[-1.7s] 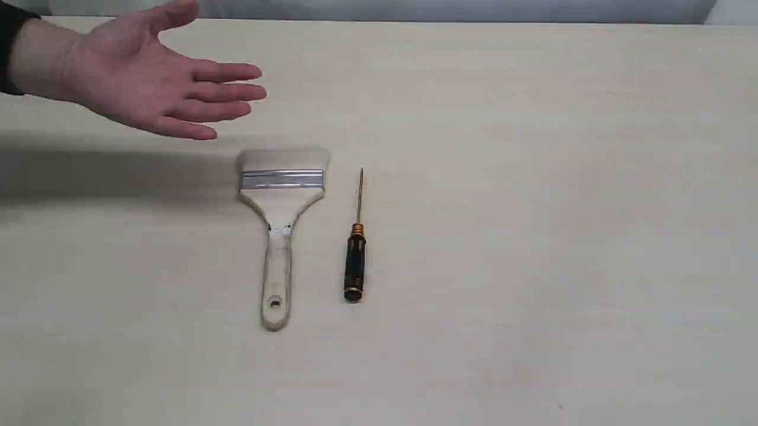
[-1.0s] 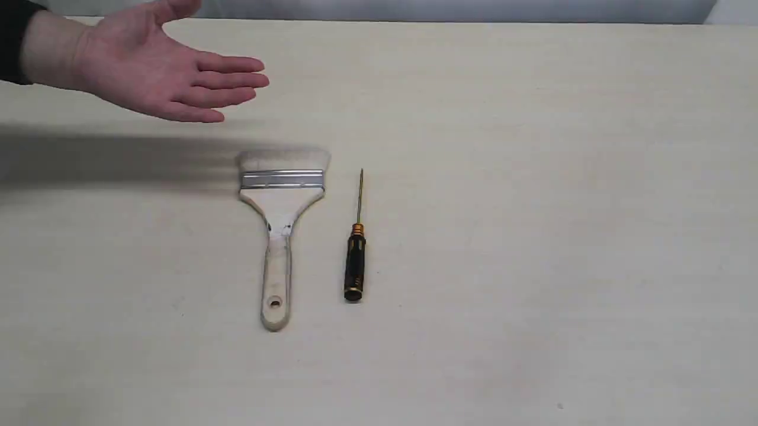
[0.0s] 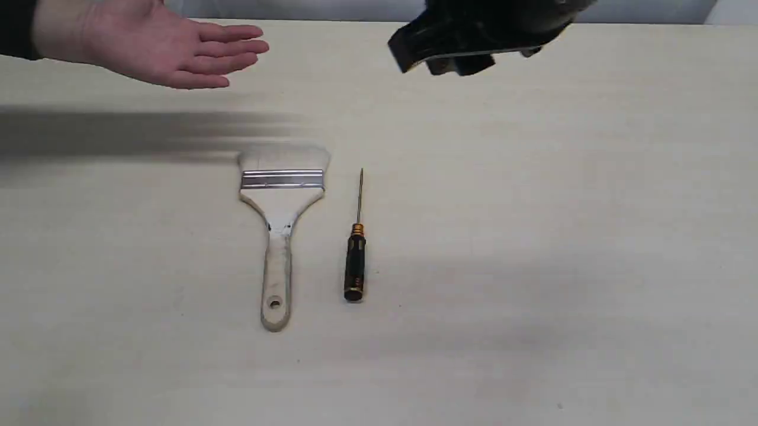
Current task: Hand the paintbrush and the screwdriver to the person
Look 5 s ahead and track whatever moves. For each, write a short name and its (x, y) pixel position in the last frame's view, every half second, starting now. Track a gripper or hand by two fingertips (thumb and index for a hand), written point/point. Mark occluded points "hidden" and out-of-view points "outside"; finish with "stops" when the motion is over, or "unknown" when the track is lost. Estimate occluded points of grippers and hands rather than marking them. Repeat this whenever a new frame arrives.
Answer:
black and gold screwdriver: (356, 241) (356, 241) (357, 243) (358, 245) (298, 102) (219, 27) (165, 92) (144, 140) hidden hidden hidden
person's hand: (189, 0)/(262, 31) (183, 0)/(253, 9) (173, 0)/(242, 0) (162, 0)/(230, 0) (163, 0)/(232, 16) (175, 1)/(247, 39) (162, 44)/(214, 97) (141, 85)/(173, 144) outside outside (195, 0)/(263, 23)
robot's right gripper: (426, 64)/(478, 41) (360, 191)/(402, 174) (331, 243)/(371, 224) (346, 256)/(364, 248) (298, 106)/(320, 99) outside (166, 71)/(206, 57) (190, 85)/(245, 54) (214, 207)/(262, 180) (216, 237)/(265, 217) (256, 257)/(302, 240)

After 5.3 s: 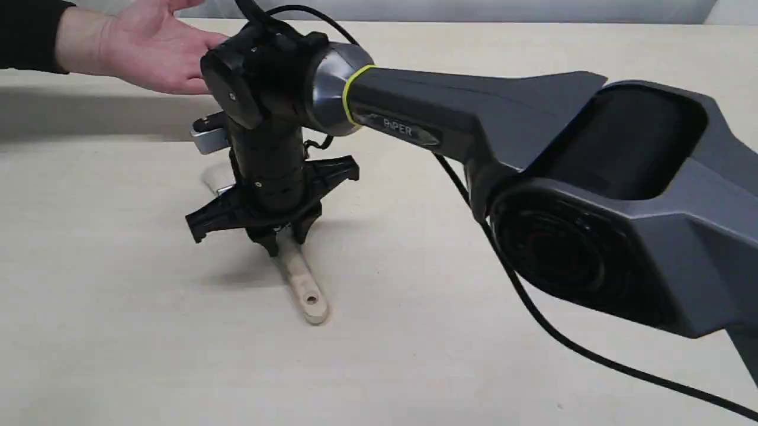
wide paintbrush with wooden handle: (274, 218) (200, 108) (141, 35) (120, 63) (6, 73) hidden hidden hidden hidden hidden hidden
person's hand: (203, 0)/(268, 50) (203, 4)/(269, 64) (210, 17)/(267, 90) (164, 56)/(209, 148) (32, 82)/(30, 247) outside outside outside outside outside outside
robot's right gripper: (271, 249)/(296, 239) (222, 183)/(249, 170) (113, 34)/(146, 20) (176, 48)/(184, 44) outside outside outside (632, 49)/(639, 48) outside outside outside

